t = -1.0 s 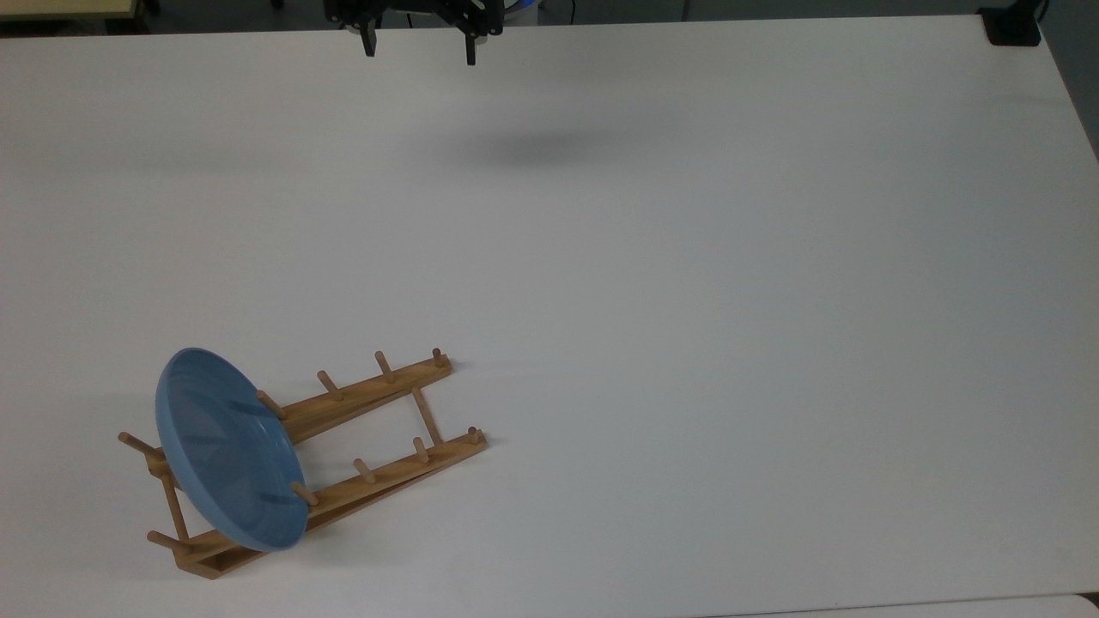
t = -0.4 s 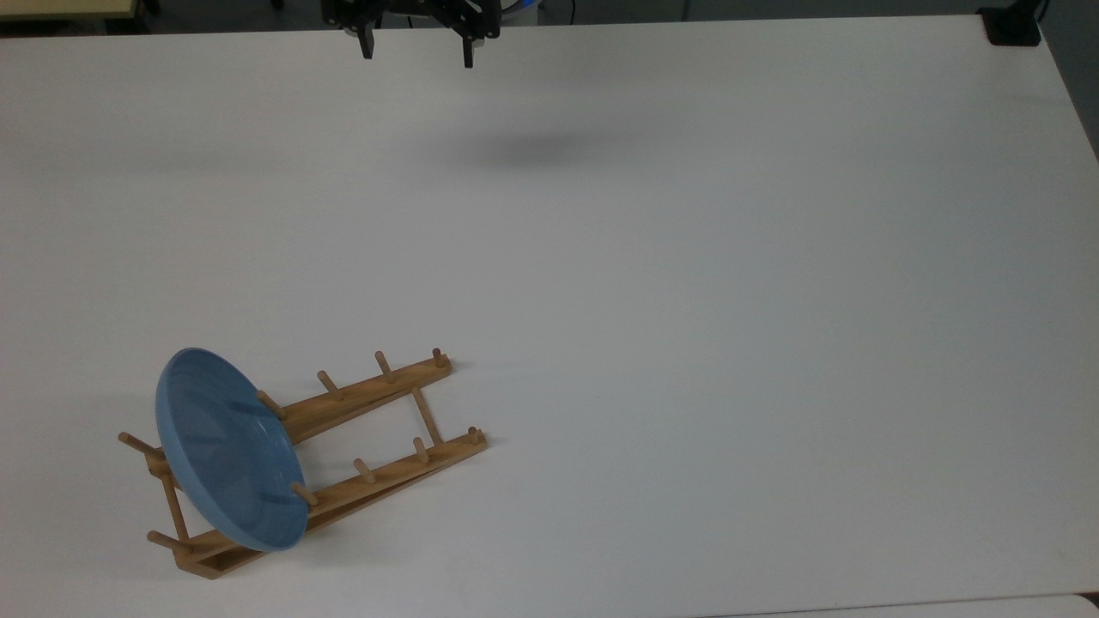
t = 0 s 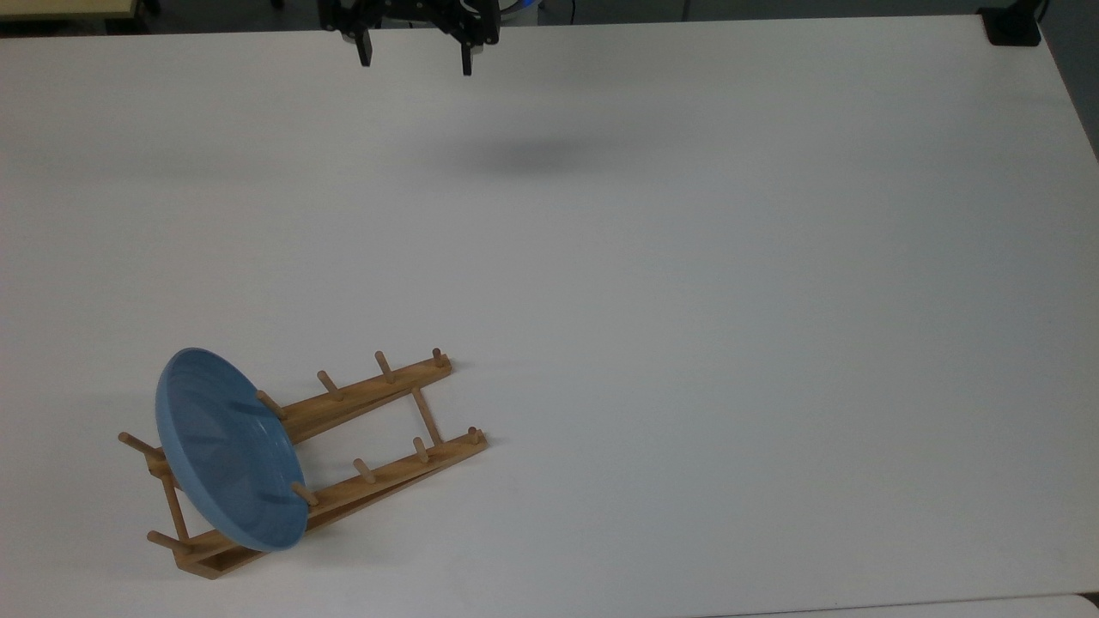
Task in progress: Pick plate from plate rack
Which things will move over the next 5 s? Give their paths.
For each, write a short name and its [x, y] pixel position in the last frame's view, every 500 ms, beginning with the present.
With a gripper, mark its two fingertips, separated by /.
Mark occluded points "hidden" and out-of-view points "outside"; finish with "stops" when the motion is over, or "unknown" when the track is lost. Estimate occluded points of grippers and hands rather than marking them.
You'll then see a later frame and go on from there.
blue plate: [232, 450] [232, 450] [232, 450] [232, 450] [232, 450] [232, 450] [230, 449] [217, 446] [205, 431] [219, 410] [348, 343]
gripper: [373, 61]/[465, 69] [344, 103]/[440, 105] [274, 165]/[379, 173] [204, 229]/[297, 245] [179, 293]/[244, 311] [162, 345]/[214, 365] [160, 356]/[185, 366] [150, 355]/[158, 359] [123, 344]/[129, 346] [105, 319]/[110, 321] [236, 315]/[241, 317]

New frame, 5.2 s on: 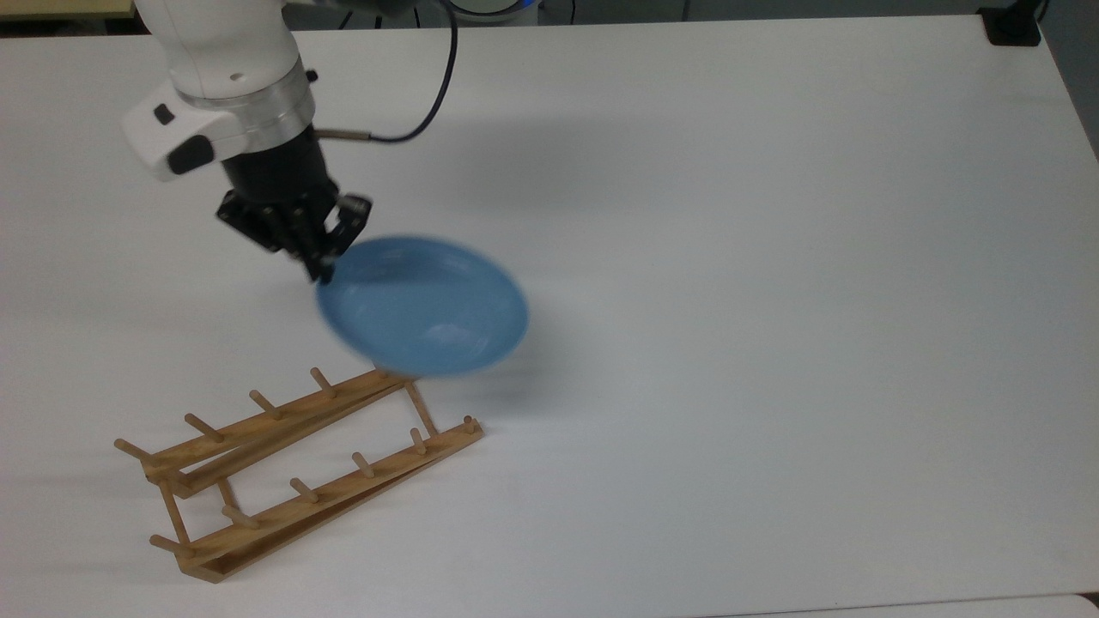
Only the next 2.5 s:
blue plate: [422, 306] [463, 178] [445, 171] [451, 195] stops
gripper: [320, 275]/[325, 276] [367, 194]/[371, 192] [362, 199]/[365, 197] [379, 226]/[389, 220] [366, 226]/[441, 207] [362, 54]/[458, 62]

